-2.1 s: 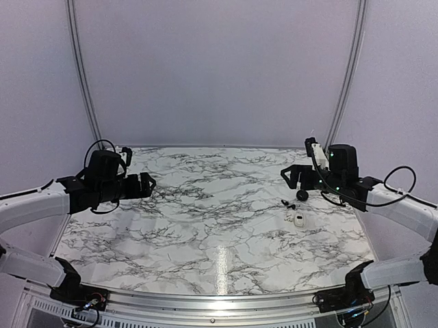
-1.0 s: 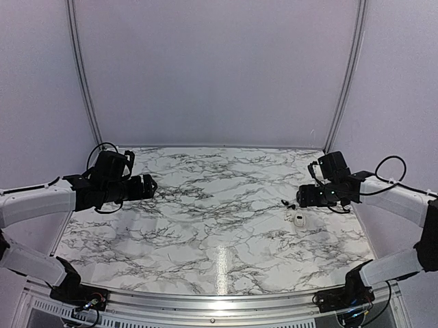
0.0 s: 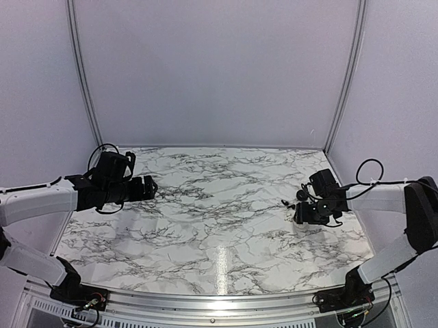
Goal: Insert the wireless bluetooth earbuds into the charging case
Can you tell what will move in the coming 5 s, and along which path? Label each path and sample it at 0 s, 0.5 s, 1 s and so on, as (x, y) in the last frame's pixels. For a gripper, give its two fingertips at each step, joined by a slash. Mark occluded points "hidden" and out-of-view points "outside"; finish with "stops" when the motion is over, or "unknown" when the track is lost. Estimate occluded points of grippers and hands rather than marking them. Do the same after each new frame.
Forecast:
white charging case: (299, 220) (298, 220) (269, 211) (240, 203) (220, 211) (214, 216) (210, 238) (203, 255) (196, 259) (195, 257) (195, 254)
robot's left gripper: (132, 191)/(156, 187) (132, 191)/(156, 187) (135, 192)/(159, 189) (160, 200)/(176, 197) (186, 217)/(196, 214) (203, 218)/(210, 216) (209, 222)/(212, 222) (199, 220)/(208, 221) (182, 238)/(197, 249) (177, 239)/(194, 256) (176, 248)/(194, 265)
robot's right gripper: (295, 219)/(310, 219) (294, 221)/(308, 221) (285, 211)/(298, 210) (235, 211)/(243, 199) (214, 222)/(219, 206) (211, 230)/(214, 213) (210, 230)/(213, 216) (221, 229)/(227, 211) (242, 215)/(255, 199) (240, 220)/(256, 203) (241, 219)/(256, 202)

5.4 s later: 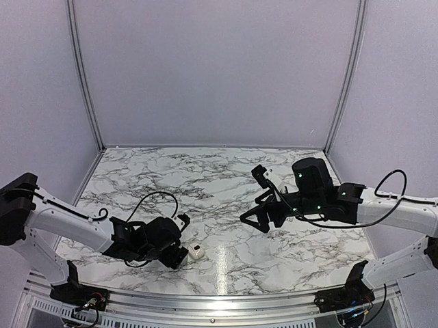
white charging case: (196, 251) (196, 251) (196, 251) (196, 251) (196, 252) (198, 249) (201, 243) (205, 245) (210, 247) (215, 249) (220, 219)
robot's left gripper: (167, 239)/(186, 253) (176, 243)/(188, 264) (181, 240)/(188, 262) (196, 243)/(199, 263) (193, 243)/(197, 263) (193, 244)/(196, 260) (197, 234)/(201, 252) (211, 232)/(213, 253) (212, 234)/(213, 255) (215, 234)/(216, 255) (204, 218)/(211, 252)
robot's right gripper: (242, 218)/(256, 201) (244, 220)/(258, 204) (244, 223)/(256, 207) (251, 219)/(261, 208) (252, 222)/(259, 213) (248, 228)/(255, 221) (241, 231)/(247, 228) (225, 242)/(228, 240) (220, 242)/(221, 241) (217, 243)/(217, 243) (218, 237)/(218, 237)

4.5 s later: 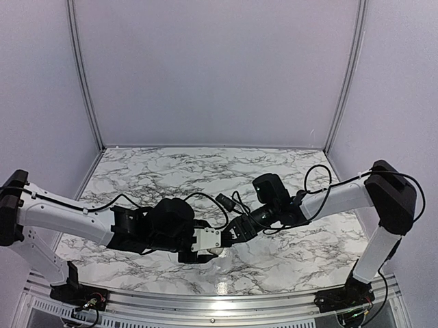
white charging case: (215, 249) (220, 219) (223, 181) (217, 169) (218, 167) (216, 167) (216, 167) (216, 167) (211, 171) (212, 191) (216, 213)
robot's left gripper: (215, 234)/(216, 255) (202, 216)/(209, 250) (177, 191)/(198, 215) (205, 182)/(216, 196) (210, 180)/(218, 192) (210, 171)/(217, 181) (212, 172)/(218, 178) (212, 171)/(217, 177) (208, 173)/(212, 179) (204, 197)/(206, 204) (211, 213)/(213, 220)
robot's right gripper: (217, 243)/(217, 243) (218, 234)/(218, 234) (229, 173)/(229, 171) (219, 168)/(218, 164) (223, 167)/(221, 162) (223, 168)/(220, 163) (221, 170)/(219, 165) (221, 171)/(219, 166) (226, 178)/(221, 166) (229, 205)/(226, 189) (227, 221)/(223, 209)

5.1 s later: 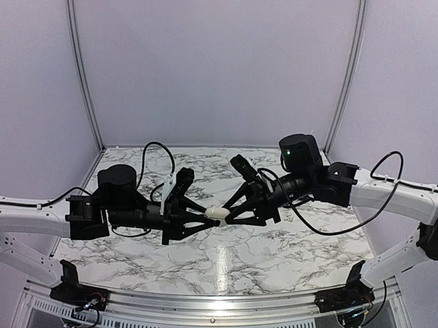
white charging case: (217, 216) (219, 215) (217, 210) (216, 205) (217, 201) (217, 200) (217, 201) (217, 201) (216, 204) (215, 207) (215, 208)
robot's left gripper: (211, 215)/(213, 222) (213, 214)/(215, 221) (213, 211)/(215, 221) (215, 202)/(217, 211) (216, 200)/(218, 210) (216, 200)/(218, 210) (215, 199)/(219, 210) (215, 199)/(219, 209) (217, 202)/(219, 209) (215, 207)/(217, 214) (216, 210)/(217, 217)
robot's right gripper: (227, 221)/(224, 211) (226, 222)/(224, 216) (224, 218)/(222, 212) (222, 213)/(221, 208) (223, 210)/(221, 205) (223, 208)/(221, 202) (223, 208)/(221, 202) (223, 210)/(222, 204) (224, 211)/(222, 204) (225, 214)/(222, 198) (222, 211)/(220, 197)

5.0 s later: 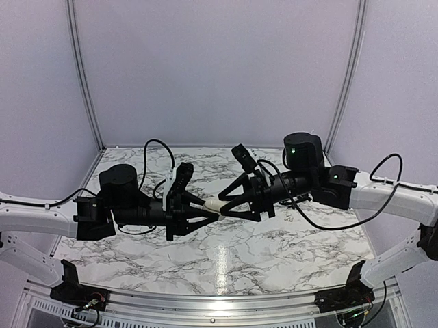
white charging case: (215, 208) (215, 213) (212, 216) (210, 219) (209, 221) (205, 221) stops
robot's left gripper: (216, 210)/(217, 217) (215, 214)/(216, 222) (210, 219)/(211, 228) (211, 222)/(211, 231) (211, 222)/(212, 231) (204, 224)/(204, 234) stops
robot's right gripper: (222, 211)/(220, 197) (228, 194)/(228, 183) (237, 200)/(234, 186) (223, 219)/(221, 203) (223, 212)/(222, 198) (255, 190)/(259, 181) (288, 202)/(296, 201) (291, 215)/(299, 215) (291, 219)/(298, 219) (289, 217)/(296, 217) (289, 217)/(294, 217)

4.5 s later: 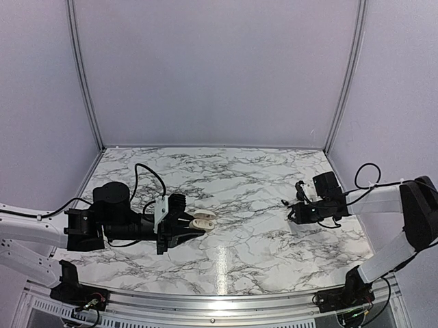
white charging case: (203, 221) (203, 221) (203, 220) (201, 219) (199, 217) (201, 216) (203, 211) (205, 209) (205, 208) (204, 208) hidden
white earbud: (289, 219) (288, 219) (288, 217) (279, 200) (254, 179) (226, 201) (216, 199) (212, 200) (210, 202) hidden hidden
robot's left gripper: (202, 223)/(203, 233) (202, 223)/(203, 232) (202, 223)/(203, 232) (199, 220)/(201, 229) (198, 218)/(200, 226) (199, 218)/(201, 225) (202, 214)/(205, 221) (204, 210)/(206, 217) stops
robot's right gripper: (289, 217)/(296, 216) (289, 217)/(294, 217) (290, 218)/(293, 218) (280, 199)/(283, 198) (256, 175)/(258, 172) (225, 205)/(228, 199) (221, 199)/(224, 193) (214, 203)/(216, 197) (209, 202)/(212, 196) (207, 202)/(210, 196) (205, 203)/(208, 197)

